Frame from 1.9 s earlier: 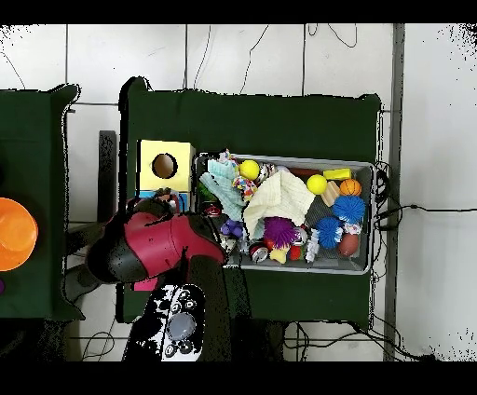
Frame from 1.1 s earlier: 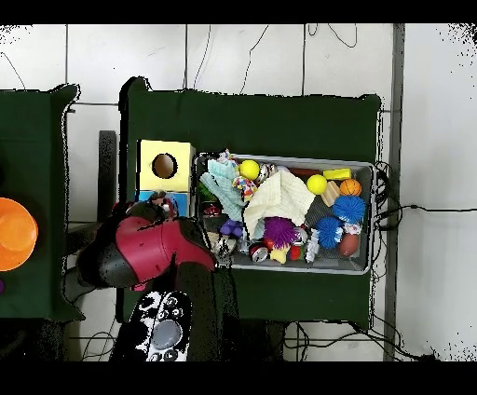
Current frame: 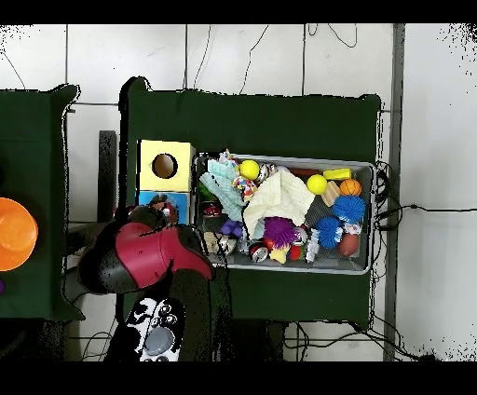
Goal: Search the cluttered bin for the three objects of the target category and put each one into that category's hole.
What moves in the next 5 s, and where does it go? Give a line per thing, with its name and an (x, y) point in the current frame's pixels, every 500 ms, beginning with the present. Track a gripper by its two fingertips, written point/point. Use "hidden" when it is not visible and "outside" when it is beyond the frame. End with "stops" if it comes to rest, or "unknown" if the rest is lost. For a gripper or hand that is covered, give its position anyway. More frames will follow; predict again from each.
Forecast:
crushed dark can: (157, 208) (159, 209) (160, 209) (161, 210) (162, 211) (161, 213) (161, 214) stops
gripper: (164, 195)/(164, 195) (165, 196)/(165, 196) (168, 197)/(168, 197) (168, 198)/(168, 198) (168, 199)/(168, 199) (165, 200)/(165, 200) (164, 206)/(168, 206) (160, 210)/(175, 209) (159, 210)/(174, 209) (171, 206)/(187, 206) (206, 185)/(224, 188)

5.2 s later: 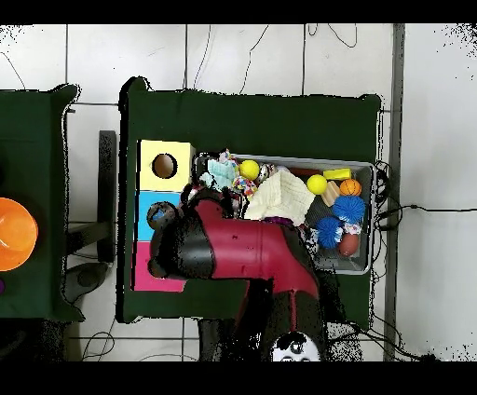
multicolored rope knot: (244, 187) (244, 187) (244, 187) (244, 187) (246, 187) (256, 184) (265, 180) (271, 172) (266, 165) stops
gripper: (210, 184)/(227, 187) (233, 180)/(250, 183) (222, 193)/(238, 192) (221, 197)/(236, 196) (232, 198)/(246, 197) (245, 193)/(260, 192) (256, 185)/(271, 184) (285, 185)/(301, 184) (267, 189)/(281, 187) (234, 195)/(248, 191) (227, 193)/(240, 188)

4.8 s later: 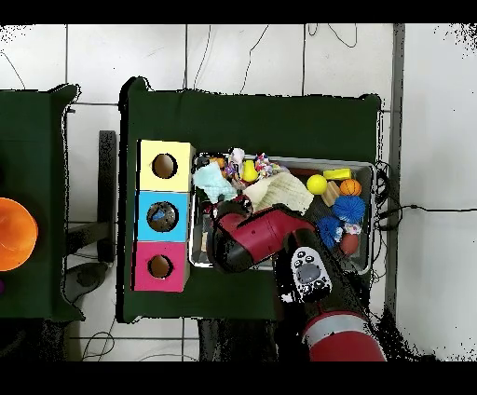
light blue cloth: (221, 193) (226, 192) (229, 192) (229, 193) (229, 193) (227, 195) (227, 194) (227, 194) (227, 194) (239, 196) (253, 204)
cream cloth: (277, 199) (281, 199) (286, 200) (287, 200) (287, 201) (285, 201) (283, 203) (282, 203) (282, 203) (289, 206) (290, 218)
gripper: (226, 194)/(239, 190) (230, 191)/(243, 187) (262, 195)/(276, 192) (258, 198)/(272, 195) (255, 198)/(269, 195) (251, 200)/(265, 197) (246, 204)/(259, 200) (250, 201)/(250, 201) (252, 200)/(252, 200) (269, 205)/(269, 205) (276, 216)/(276, 216)

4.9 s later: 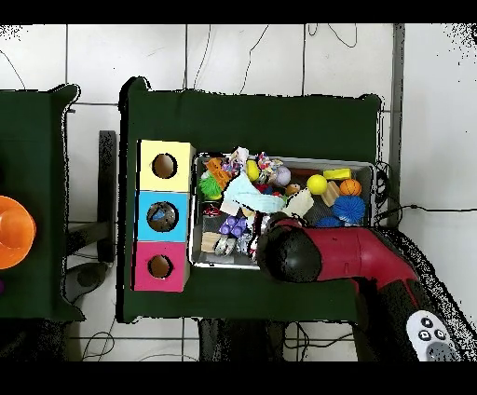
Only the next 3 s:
light blue cloth: (253, 203) (252, 210) (244, 213) (244, 215) (241, 231) (241, 258) (229, 286)
cream cloth: (291, 216) (285, 225) (278, 237) (283, 242) (283, 253) (282, 277) (270, 305)
orange bowl: (0, 232) (1, 248) (1, 252) (12, 244) (24, 254) (29, 268) (22, 275)
gripper: (278, 215)/(278, 215) (268, 215)/(268, 215) (267, 222)/(267, 222) (269, 227)/(269, 227) (264, 243)/(264, 243) (260, 279)/(260, 279) (242, 316)/(242, 316)

